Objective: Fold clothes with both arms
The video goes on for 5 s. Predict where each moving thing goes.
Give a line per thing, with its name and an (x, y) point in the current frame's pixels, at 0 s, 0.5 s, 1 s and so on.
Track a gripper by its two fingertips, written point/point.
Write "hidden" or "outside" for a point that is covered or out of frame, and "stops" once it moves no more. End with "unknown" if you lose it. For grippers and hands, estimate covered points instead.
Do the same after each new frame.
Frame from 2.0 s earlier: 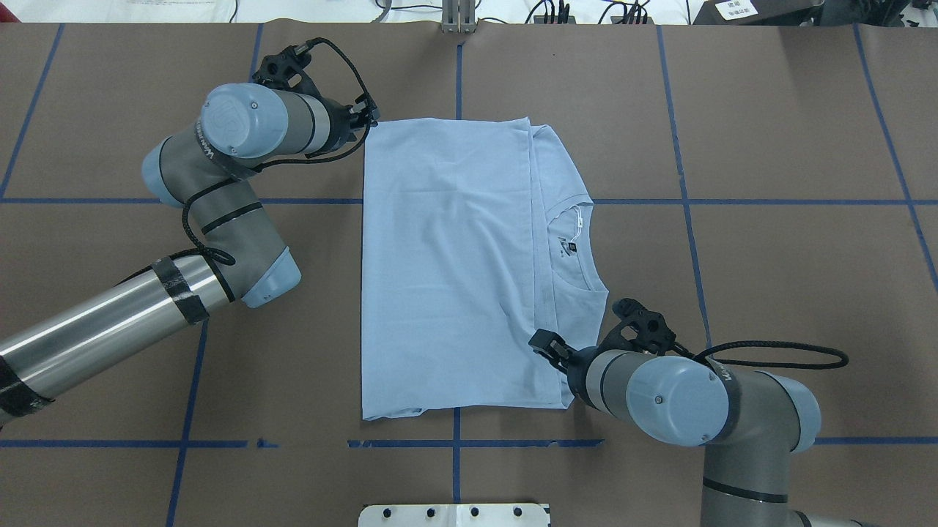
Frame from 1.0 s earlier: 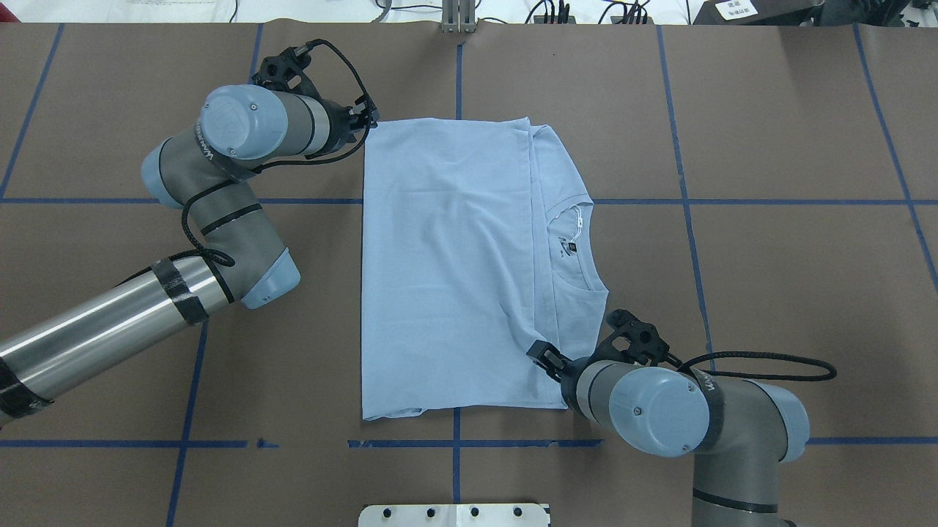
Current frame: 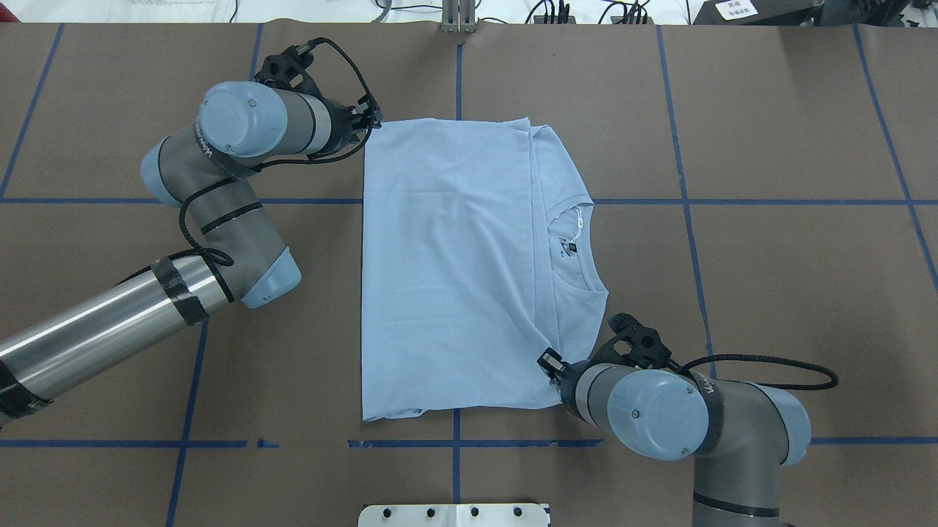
robot's left gripper: (358, 137)/(378, 123) (362, 196)/(384, 179) (359, 328)/(383, 308) (369, 402)/(394, 382) (369, 420)/(394, 401) (371, 426)/(395, 407) (373, 427)/(393, 411) (372, 431)/(393, 416) (377, 433)/(392, 422) (385, 427)/(386, 426) (376, 424)/(377, 423)

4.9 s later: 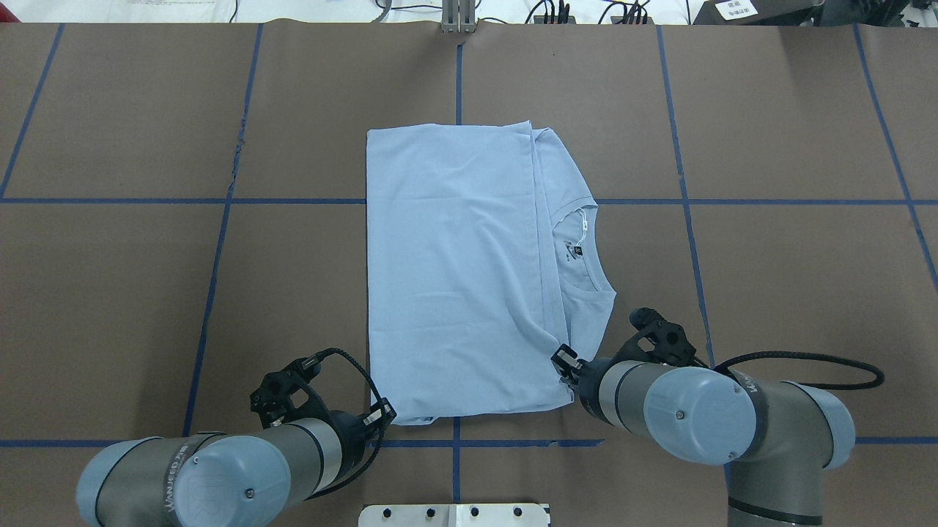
light blue T-shirt: (479, 272) (480, 265) (482, 257) (482, 247) (482, 235) (482, 223) stops
robot's left gripper: (379, 423)/(380, 423) (370, 435)/(371, 435) (366, 374)/(367, 373) (366, 286)/(367, 285) (372, 218)/(372, 217) (371, 159)/(377, 156) (317, 120)/(352, 103) (232, 111)/(280, 105) (40, 71)/(90, 81) outside outside
robot's right gripper: (567, 377)/(569, 379) (576, 398)/(578, 400) (583, 351)/(585, 353) (561, 256)/(563, 258) (548, 192)/(549, 194) (537, 153)/(539, 155) (579, 94)/(610, 108) (680, 63)/(727, 80) (853, 22)/(912, 29) outside outside

